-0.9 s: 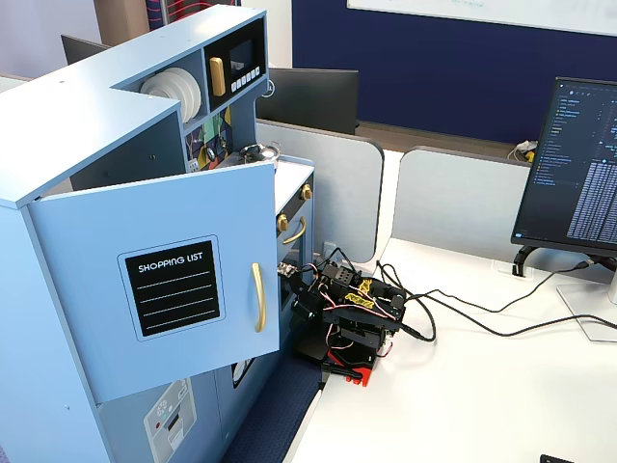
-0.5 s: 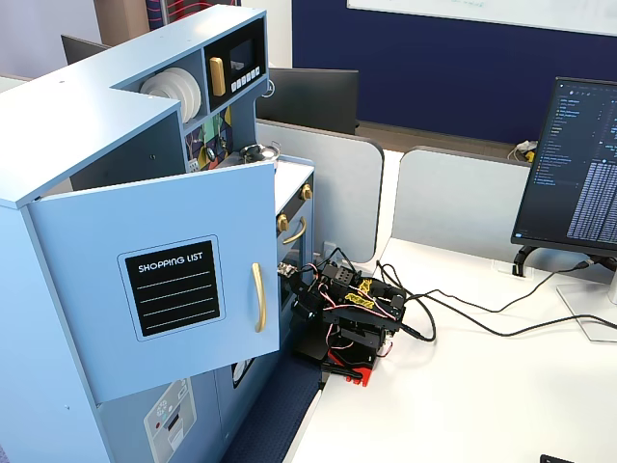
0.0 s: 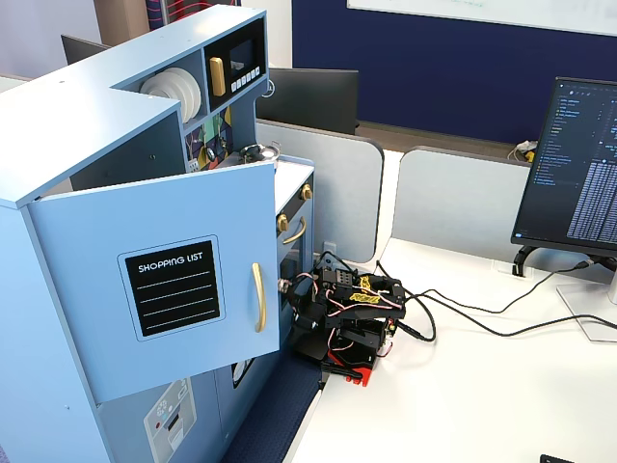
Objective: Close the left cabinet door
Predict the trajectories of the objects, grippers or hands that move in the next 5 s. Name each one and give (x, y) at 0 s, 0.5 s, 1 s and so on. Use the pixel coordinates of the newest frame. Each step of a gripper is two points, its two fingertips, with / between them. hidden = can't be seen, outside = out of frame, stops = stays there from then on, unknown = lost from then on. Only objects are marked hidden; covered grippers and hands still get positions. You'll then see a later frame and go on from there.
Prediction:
blue cabinet door with shopping list: (166, 276) (166, 276) (166, 276) (166, 276) (165, 275) (156, 266) (133, 252) (123, 250) stops
black robot gripper: (283, 344)/(287, 350) (269, 363)/(276, 370) (295, 363)/(308, 368) (295, 369)/(310, 372) (279, 368)/(293, 374) (251, 345)/(261, 354) (202, 306)/(206, 317) (184, 291)/(187, 302) (207, 303)/(211, 311) (264, 314)/(268, 320) (290, 327)/(294, 332)

